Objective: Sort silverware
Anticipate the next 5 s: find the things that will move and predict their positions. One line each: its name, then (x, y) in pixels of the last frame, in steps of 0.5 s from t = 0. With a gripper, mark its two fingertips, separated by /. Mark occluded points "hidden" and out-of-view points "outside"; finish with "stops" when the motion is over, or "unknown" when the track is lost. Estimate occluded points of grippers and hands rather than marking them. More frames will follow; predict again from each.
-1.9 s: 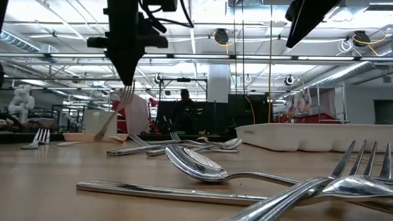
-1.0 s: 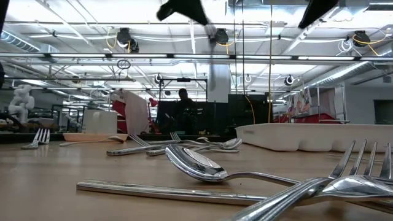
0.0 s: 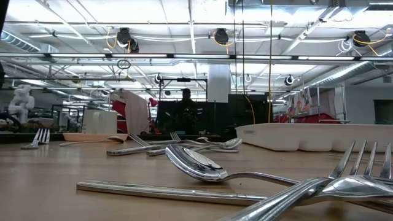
silver fork: hidden hidden hidden (310, 41) (318, 99) (311, 116) (305, 121) hidden hidden hidden hidden
robot's left gripper: outside outside outside (205, 22)/(209, 19) (194, 31)/(197, 27) (191, 32)/(194, 29) (191, 33)/(194, 29) (191, 33)/(194, 29) (191, 32)/(194, 29) outside (164, 71)/(168, 70)
robot's right gripper: outside outside (291, 4)/(291, 5) (318, 49)/(318, 49) (334, 107)/(334, 107) (321, 118)/(321, 118) (315, 122)/(315, 122) (306, 131)/(307, 127) (281, 119)/(283, 115) (289, 50)/(289, 53) outside/(328, 7)

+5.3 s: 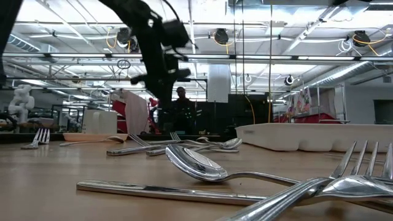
silver table knife: (172, 142) (172, 142) (172, 142) (172, 142) (172, 142) (172, 135) (187, 109) (241, 65) (247, 64) (256, 87) (259, 106)
robot's left gripper: (166, 106)/(170, 106) (171, 130)/(175, 131) (169, 136)/(174, 136) (170, 137)/(177, 138) (170, 154)/(171, 154) (174, 141)/(176, 141) (191, 117)/(192, 117) (247, 62)/(248, 60) (245, 59)/(247, 58) (256, 88)/(258, 87) (264, 107)/(266, 106)
robot's right gripper: outside/(335, 6) outside/(340, 9) outside/(340, 10) outside/(340, 11) outside/(339, 10) outside/(340, 10) outside/(349, 5) outside/(363, 4) stops

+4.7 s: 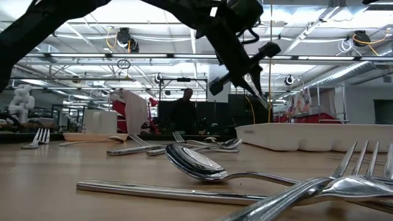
silver table knife: (259, 96) (259, 112) (258, 120) hidden hidden hidden hidden hidden hidden hidden hidden
robot's left gripper: (259, 94)/(261, 93) (266, 118)/(268, 116) (263, 130)/(265, 128) (264, 134)/(268, 132) (270, 127)/(279, 120) (245, 35)/(252, 30) (209, 80)/(211, 79) (175, 88)/(177, 83) (145, 91)/(157, 90) (133, 116)/(146, 115) (139, 131)/(151, 131)
robot's right gripper: outside/(364, 3) outside/(363, 3) outside/(363, 3) outside/(363, 3) outside/(363, 3) outside/(362, 3) outside outside/(353, 3) stops

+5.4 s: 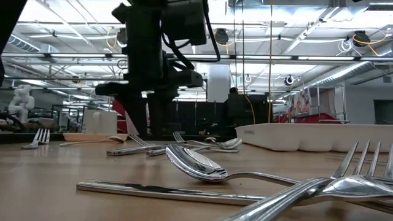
silver table knife: (148, 149) (147, 148) (148, 145) (164, 121) (197, 97) (226, 97) (254, 98) (263, 104) (259, 113) (260, 118) (262, 121)
robot's left gripper: (142, 138)/(155, 137) (135, 163)/(146, 164) (142, 156)/(145, 157) (159, 128)/(162, 128) (208, 83)/(210, 82) (242, 67)/(244, 65) (260, 86)/(262, 84) (269, 108)/(271, 106) (269, 124)/(271, 123) (269, 132)/(272, 130) (269, 132)/(275, 129)

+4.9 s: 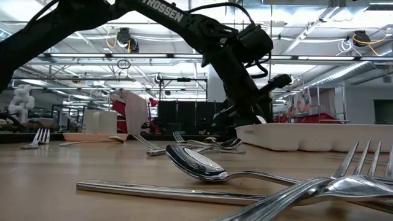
robot's left gripper: (269, 132)/(272, 130) (271, 131)/(280, 124) (295, 50)/(304, 40) (184, 8)/outside (85, 10)/outside outside outside outside outside outside outside
robot's right gripper: outside outside outside/(352, 1) outside/(352, 0) outside outside outside outside outside outside outside

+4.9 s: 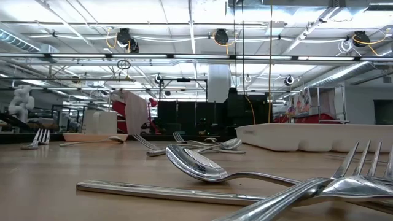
silver table knife: hidden hidden (115, 41) (212, 19) (242, 23) hidden hidden hidden hidden (314, 42) (336, 56)
robot's left gripper: outside outside (113, 51)/(113, 51) (200, 14)/(200, 14) (257, 22)/(257, 22) outside outside outside outside/(289, 2) (253, 0)/(257, 3) outside
robot's right gripper: outside outside outside outside/(329, 1) outside/(311, 4) outside outside/(268, 5) outside (264, 25)/(264, 25) (283, 51)/(283, 51) (295, 81)/(295, 81)

